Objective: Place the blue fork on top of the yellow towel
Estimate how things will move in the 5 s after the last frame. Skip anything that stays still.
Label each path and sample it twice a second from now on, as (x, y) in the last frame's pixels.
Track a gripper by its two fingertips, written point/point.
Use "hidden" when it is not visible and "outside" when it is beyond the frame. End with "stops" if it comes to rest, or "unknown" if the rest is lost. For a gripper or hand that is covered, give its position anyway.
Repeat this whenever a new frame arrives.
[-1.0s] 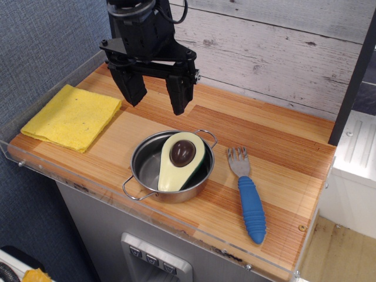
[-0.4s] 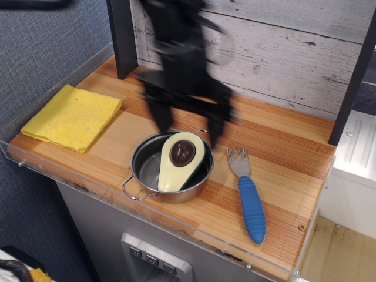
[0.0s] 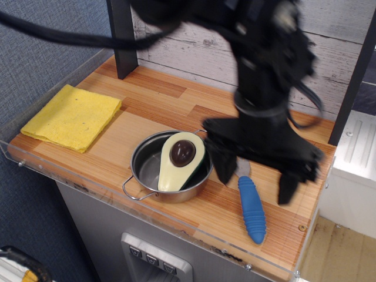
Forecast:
blue-handled fork: (248, 196) (248, 196) (248, 196) (260, 195) (260, 204) (218, 129) (140, 107) (109, 103) (79, 99) (84, 118) (85, 123)
black robot gripper: (224, 183)/(284, 204) (229, 215)/(284, 234) (219, 223)/(271, 237) (245, 209)/(281, 215) (246, 218)/(273, 226) (205, 138)/(230, 145) (126, 115)/(149, 122) (95, 110)/(115, 116) (65, 105)/(81, 110) (66, 124)/(85, 127) (57, 127)/(88, 132)

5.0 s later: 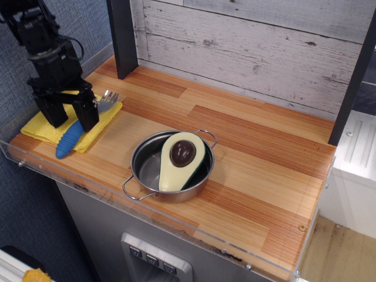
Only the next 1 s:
black robot gripper: (57, 127)/(88, 132) (85, 90)/(124, 98) (126, 92)/(167, 102)

